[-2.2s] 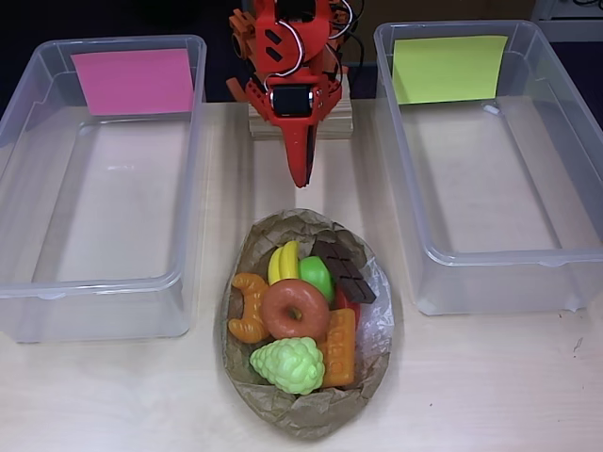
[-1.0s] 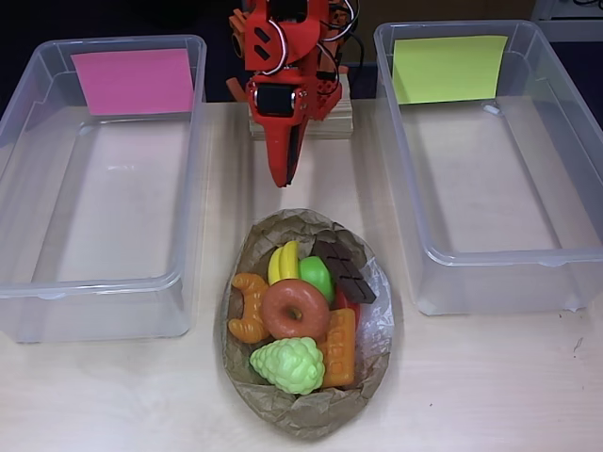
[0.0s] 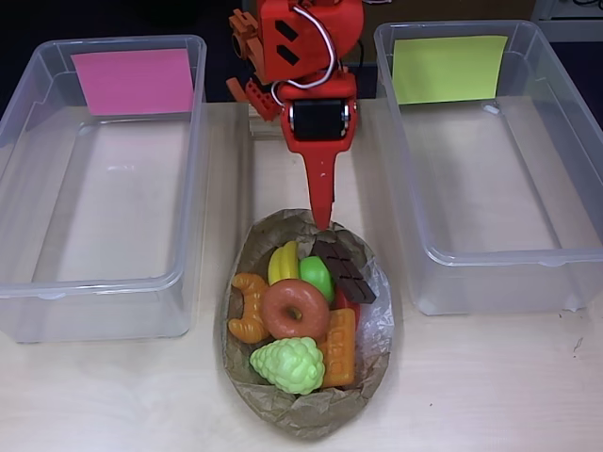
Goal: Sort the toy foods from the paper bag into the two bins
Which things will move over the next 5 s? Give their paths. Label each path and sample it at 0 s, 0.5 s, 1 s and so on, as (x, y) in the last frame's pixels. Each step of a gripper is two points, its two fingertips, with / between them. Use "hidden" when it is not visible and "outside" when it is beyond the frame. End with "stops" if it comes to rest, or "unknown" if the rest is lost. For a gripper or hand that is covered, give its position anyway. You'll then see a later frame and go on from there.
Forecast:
brown toy donut: (295, 311) (296, 310) (296, 309) (314, 293) (399, 214) (484, 135) (504, 113) (485, 131) (480, 145) stops
red robot gripper: (322, 228)/(328, 202) (311, 256)/(322, 230) (300, 285)/(316, 259) (308, 292)/(329, 266) (394, 211)/(414, 188) (480, 130)/(499, 110) (498, 109)/(523, 97) (477, 126)/(510, 118) (481, 116)/(518, 107) (507, 118)/(531, 98) (422, 172)/(446, 149)

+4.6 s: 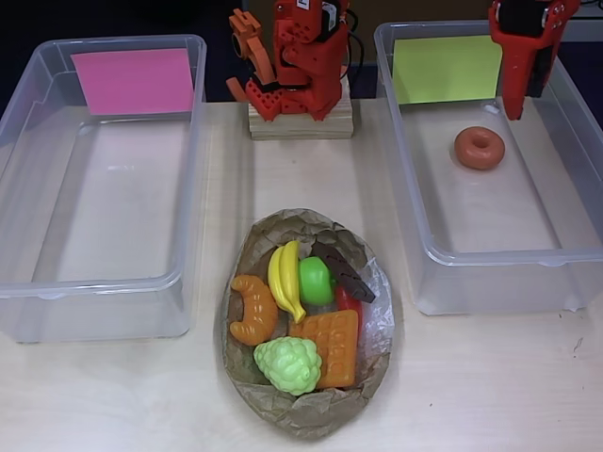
toy chocolate bar: (343, 272) (343, 272) (343, 272) (343, 273) (341, 278) (340, 281) (343, 276) (360, 223) (398, 154) (422, 152) (446, 151)
red robot gripper: (514, 119)/(533, 96) (399, 186)/(424, 162) (310, 248)/(337, 225) (319, 288)/(340, 265) (325, 299)/(348, 275) (335, 293)/(354, 273) (343, 279)/(353, 268) (360, 222)/(372, 212) (396, 152)/(409, 142) (419, 153)/(431, 145) (443, 153)/(454, 147)

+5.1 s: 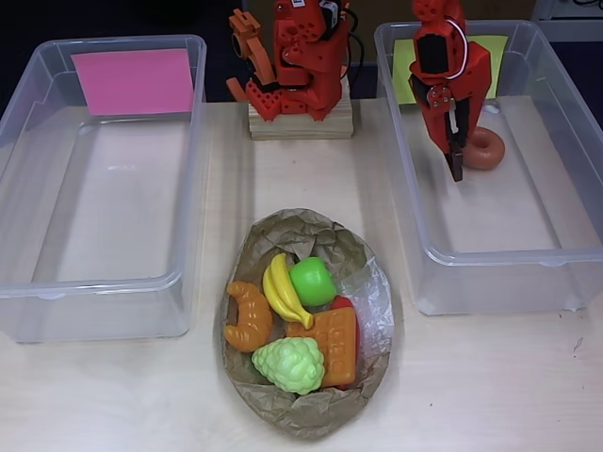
toy chocolate bar: (450, 151) (443, 155) (435, 160) (431, 163) stops
yellow toy bananas: (285, 291) (285, 291) (285, 291) (285, 291) (285, 291) (285, 291) (285, 291) (285, 291) (285, 291) (286, 292) (296, 282)
green toy apple: (313, 281) (313, 281) (313, 281) (313, 281) (313, 281) (313, 281) (313, 281) (314, 281) (320, 277) (327, 271) (327, 272)
red robot gripper: (448, 153)/(459, 148) (472, 150)/(483, 138) (497, 146)/(507, 128) (478, 182)/(489, 156) (392, 279)/(407, 241) (307, 376)/(324, 326) (293, 369)/(317, 335) (281, 338)/(321, 304) (277, 330)/(317, 300) (274, 329)/(309, 305) (285, 316)/(311, 298)

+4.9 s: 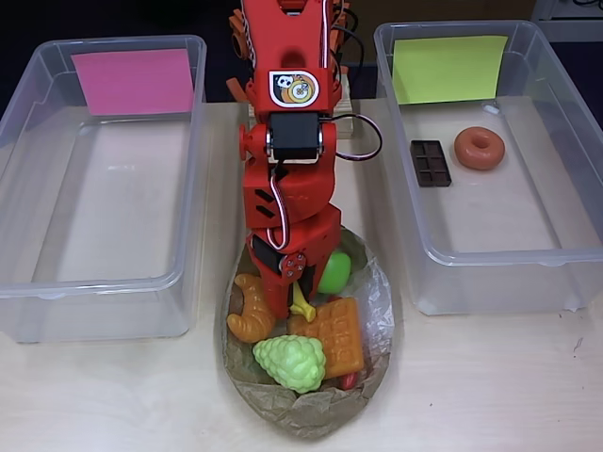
yellow toy bananas: (293, 285) (310, 268) (265, 149) (212, 166) (160, 183) (125, 191) (122, 186) (125, 181) stops
red robot gripper: (282, 318)/(307, 301) (301, 306)/(324, 284) (254, 181)/(281, 168) (196, 195)/(220, 188) (138, 209)/(159, 207) (98, 220)/(125, 222) (66, 217)/(117, 219) (31, 202)/(106, 203) (70, 221)/(149, 219) (165, 290)/(235, 279) (242, 362)/(308, 338)

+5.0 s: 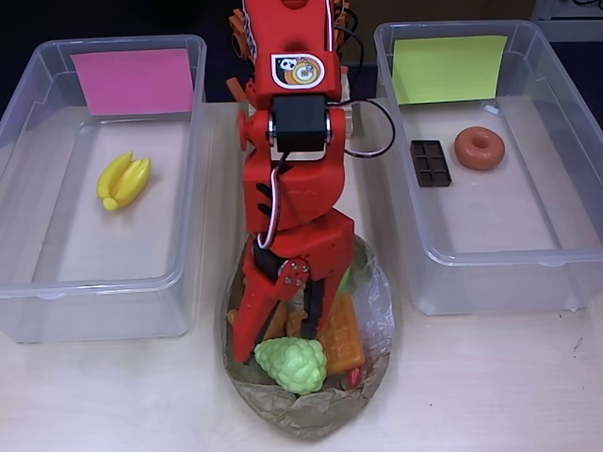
light green toy grapes: (292, 363) (293, 363) (296, 360) (222, 251) (148, 143) (144, 110) (148, 125) (171, 167) (169, 176) stops
toy croissant: (259, 309) (261, 299) (266, 296) (270, 292) (273, 288) stops
red robot gripper: (242, 362)/(308, 338) (265, 382)/(330, 350) (270, 382)/(328, 353) (192, 266)/(255, 252) (114, 150)/(183, 150) (115, 111)/(163, 122) (120, 119)/(168, 133) (111, 126)/(168, 140) (51, 122)/(132, 140) (144, 167)/(230, 172) (261, 249)/(332, 234)

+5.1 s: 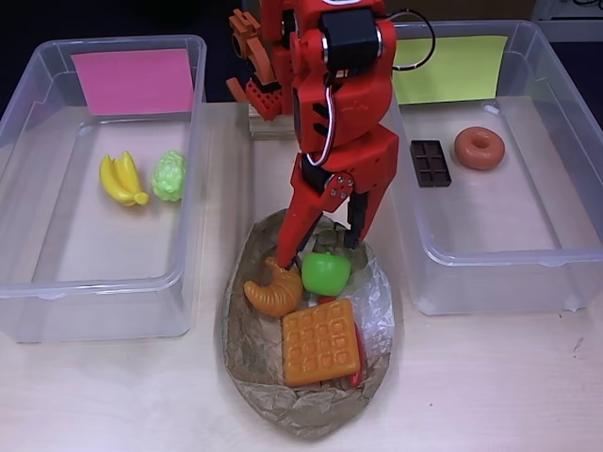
green toy apple: (326, 273) (328, 274) (332, 276) (336, 276) (307, 246) (208, 175) (136, 199) (99, 211) (88, 217) (84, 215) (67, 217)
red robot gripper: (284, 266)/(351, 248) (292, 278)/(350, 251) (301, 287)/(350, 257) (308, 288)/(348, 258) (273, 256)/(319, 226) (169, 174)/(229, 159) (109, 190)/(156, 193) (64, 197)/(118, 209) (24, 186)/(99, 200) (57, 159)/(149, 173) (193, 232)/(264, 215)

